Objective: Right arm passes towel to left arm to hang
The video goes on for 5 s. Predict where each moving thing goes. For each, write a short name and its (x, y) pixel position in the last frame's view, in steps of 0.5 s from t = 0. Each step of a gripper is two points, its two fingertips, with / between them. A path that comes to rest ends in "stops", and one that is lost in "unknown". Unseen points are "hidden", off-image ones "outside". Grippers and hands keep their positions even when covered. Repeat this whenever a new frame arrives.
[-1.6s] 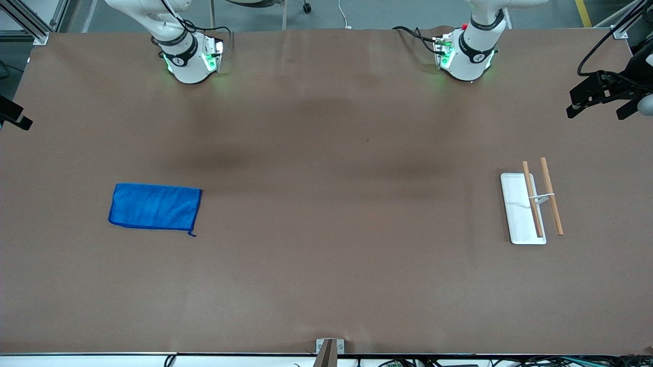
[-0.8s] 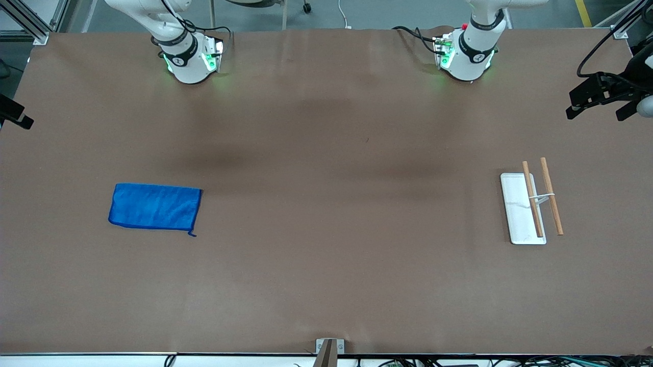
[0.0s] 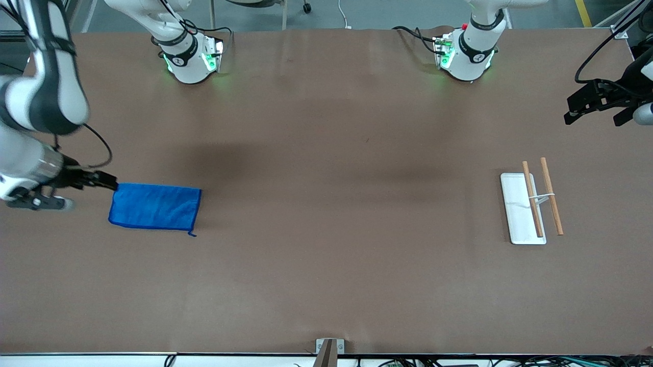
blue towel: (155, 207) (155, 207) (155, 207) (157, 207) (161, 205) (163, 204) (224, 194) (294, 173) (339, 153) (367, 142) (379, 139)
robot's left gripper: (567, 121)/(612, 122) (567, 123)/(612, 124) (567, 123)/(612, 125) (565, 125)/(610, 127) (566, 126)/(610, 127) (563, 126)/(608, 128) (563, 125)/(608, 128) (556, 125)/(599, 129) (533, 116)/(568, 128) (497, 94)/(518, 113) (470, 81)/(472, 101)
robot's right gripper: (82, 186)/(114, 187) (123, 202)/(150, 203) (134, 205)/(158, 205) (145, 207)/(155, 206) (149, 201)/(150, 201) (147, 200)/(149, 200) (213, 192)/(215, 192) (291, 170)/(292, 170) (339, 149)/(340, 148) (363, 136)/(364, 135) (372, 137)/(372, 137)

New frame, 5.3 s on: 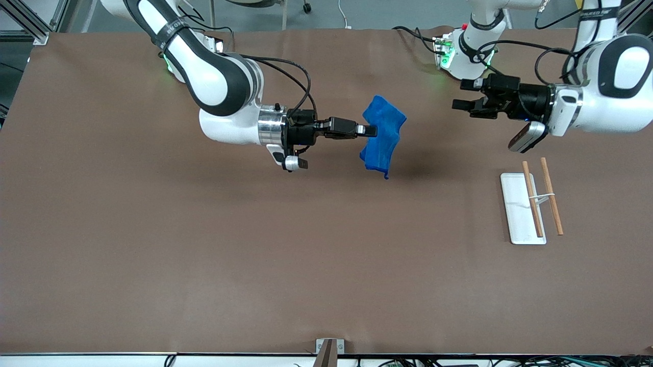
blue towel: (383, 135) (391, 124) (398, 114) (395, 114) (395, 115) (396, 117) (402, 129) (421, 171) (465, 198) (525, 208) (550, 208)
robot's left gripper: (461, 84)/(453, 102) (446, 105)/(435, 117) (409, 126)/(401, 134) (417, 131)/(408, 139) (408, 131)/(401, 137) (404, 137)/(402, 139) (407, 142)/(407, 142) (425, 149)/(425, 149) (496, 181)/(496, 181) (567, 197)/(567, 197) (600, 202)/(600, 202)
robot's right gripper: (377, 131)/(377, 131) (378, 132)/(378, 131) (394, 109)/(394, 109) (394, 110)/(394, 109) (393, 110)/(393, 110) (393, 110)/(393, 110) (390, 118)/(390, 115) (342, 160)/(348, 150) (274, 203)/(288, 193) (210, 225)/(229, 217) (137, 217)/(163, 209)

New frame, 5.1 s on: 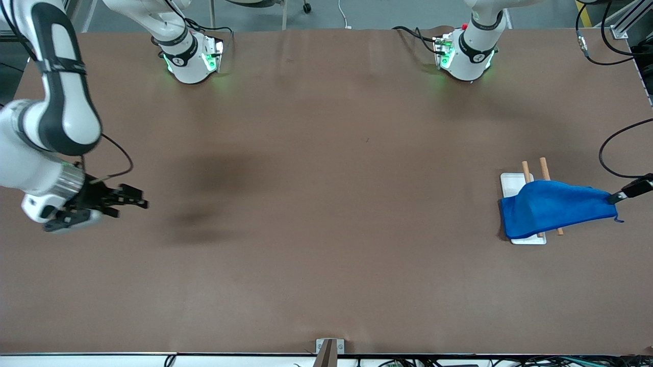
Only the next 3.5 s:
blue towel: (553, 207) (532, 208) stops
robot's left gripper: (609, 202)/(609, 202) (620, 205)/(619, 203) (625, 203)/(640, 203) (604, 186)/(637, 191) (572, 155)/(614, 160) (598, 121)/(644, 124) (586, 117)/(633, 120) (584, 118)/(630, 120)
robot's right gripper: (116, 213)/(144, 205) (60, 176)/(90, 177) (16, 145)/(54, 149) outside/(24, 126) outside/(27, 119) outside/(21, 123) stops

